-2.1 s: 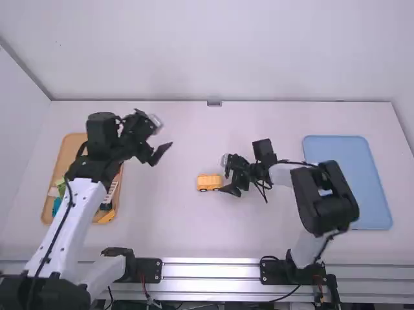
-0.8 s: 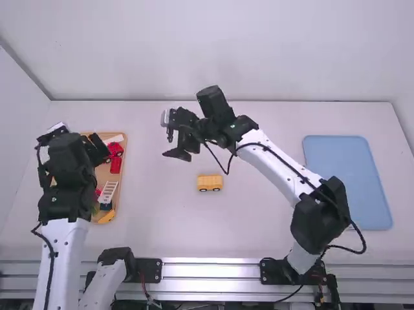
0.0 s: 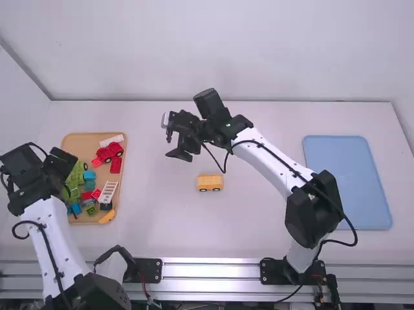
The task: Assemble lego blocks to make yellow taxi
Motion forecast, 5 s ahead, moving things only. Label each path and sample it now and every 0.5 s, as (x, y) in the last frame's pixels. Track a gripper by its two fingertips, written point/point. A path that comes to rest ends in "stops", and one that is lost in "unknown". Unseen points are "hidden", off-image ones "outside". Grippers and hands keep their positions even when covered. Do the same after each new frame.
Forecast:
white ladder piece: (108, 193) (108, 193) (108, 193) (108, 193) (108, 193) (108, 192) (108, 189) (109, 186) (109, 184) stops
robot's left gripper: (48, 183)/(65, 156) (63, 203)/(72, 173) (76, 211)/(83, 192) (84, 219)/(88, 197) (102, 230)/(105, 210) (106, 229)/(109, 212) (103, 222)/(106, 205) (107, 216)/(111, 204) (105, 220)/(107, 206) (107, 223)/(104, 201) (106, 220)/(100, 206)
robot's right gripper: (167, 154)/(171, 126) (168, 153)/(172, 125) (167, 152)/(171, 124) (168, 153)/(172, 125) (169, 154)/(173, 126) (170, 154)/(173, 126) (170, 153)/(174, 125) (173, 151)/(178, 124) (176, 150)/(181, 124) stops

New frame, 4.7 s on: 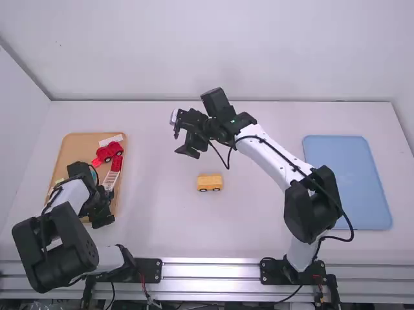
robot's left gripper: (108, 224)/(102, 202) (105, 222)/(98, 207) (105, 221)/(99, 208) (104, 219)/(98, 206) (105, 217)/(100, 208) (104, 216)/(101, 210) (105, 217)/(101, 209) (104, 214)/(102, 210) (106, 213)/(105, 209) (101, 194)/(102, 189) (122, 148)/(127, 147)
robot's right gripper: (176, 150)/(181, 124) (176, 150)/(181, 123) (175, 148)/(180, 121) (175, 147)/(180, 120) (175, 147)/(180, 120) (175, 147)/(180, 120) (175, 147)/(180, 120) (175, 147)/(180, 120) (179, 145)/(185, 118) (183, 142)/(189, 116) (182, 138)/(189, 114)

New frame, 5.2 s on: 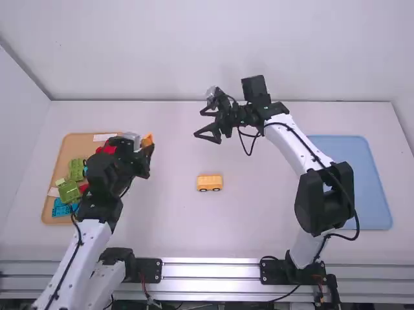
yellow curved brick: (146, 142) (186, 141) (195, 132) (203, 134) (204, 133) (203, 132) (204, 132) (208, 135) (213, 139) (211, 142) (210, 143)
robot's left gripper: (143, 144)/(148, 145) (183, 142)/(187, 145) (193, 133)/(197, 136) (202, 135)/(207, 138) (200, 133)/(205, 135) (201, 132)/(205, 135) (201, 132)/(206, 135) (193, 133)/(216, 144) (204, 126)/(213, 148) (213, 141)/(213, 159) (213, 141)/(214, 151)
robot's right gripper: (193, 135)/(198, 114) (198, 136)/(203, 117) (200, 139)/(207, 122) (198, 137)/(203, 127) (197, 134)/(201, 125) (199, 134)/(203, 126) (199, 133)/(202, 127) (208, 134)/(210, 129) (211, 140)/(210, 133) (210, 143)/(209, 135) (210, 144)/(209, 137)

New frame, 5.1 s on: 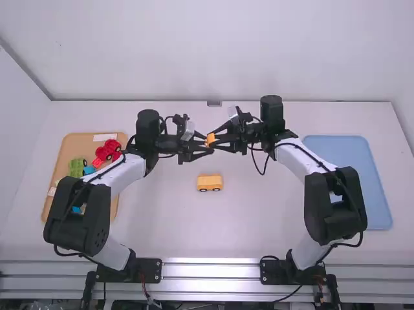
yellow curved brick: (210, 143) (198, 148) (188, 157) (186, 178) (184, 183) (184, 182) (184, 181) (184, 181) (184, 181) (183, 183) (187, 175)
robot's left gripper: (213, 142)/(214, 150) (210, 145)/(212, 150) (183, 159)/(187, 164) (180, 176)/(180, 182) (181, 179)/(180, 188) (181, 172)/(180, 195) (179, 166)/(181, 190) (184, 171)/(186, 194) (185, 175)/(185, 186) (184, 178)/(185, 185) (185, 168)/(185, 176)
robot's right gripper: (210, 144)/(209, 137) (210, 143)/(211, 123) (220, 133)/(238, 118) (227, 130)/(248, 116) (227, 131)/(249, 117) (228, 132)/(249, 117) (230, 134)/(250, 117) (232, 146)/(246, 125) (231, 151)/(243, 129) (231, 155)/(243, 133) (227, 176)/(230, 152)

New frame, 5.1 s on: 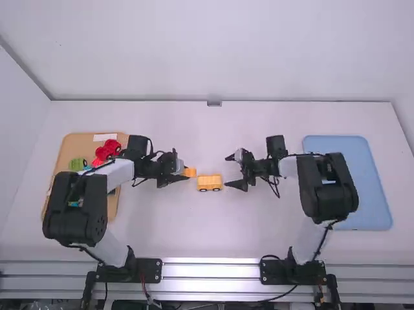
yellow curved brick: (188, 172) (191, 173) (193, 174) (191, 173) (198, 177) (203, 180) stops
robot's left gripper: (187, 169)/(188, 177) (193, 172)/(193, 179) (193, 170)/(193, 177) (192, 169)/(193, 177) (194, 170)/(194, 178) (205, 173)/(206, 181) (206, 179)/(206, 187) (208, 178)/(208, 185) (209, 177)/(209, 184) (210, 176)/(211, 183) (207, 178)/(207, 184)
robot's right gripper: (225, 181)/(227, 157) (215, 189)/(214, 164) (212, 192)/(212, 170) (211, 196)/(212, 172) (208, 195)/(209, 173) (208, 191)/(209, 173) (208, 189)/(208, 176) stops

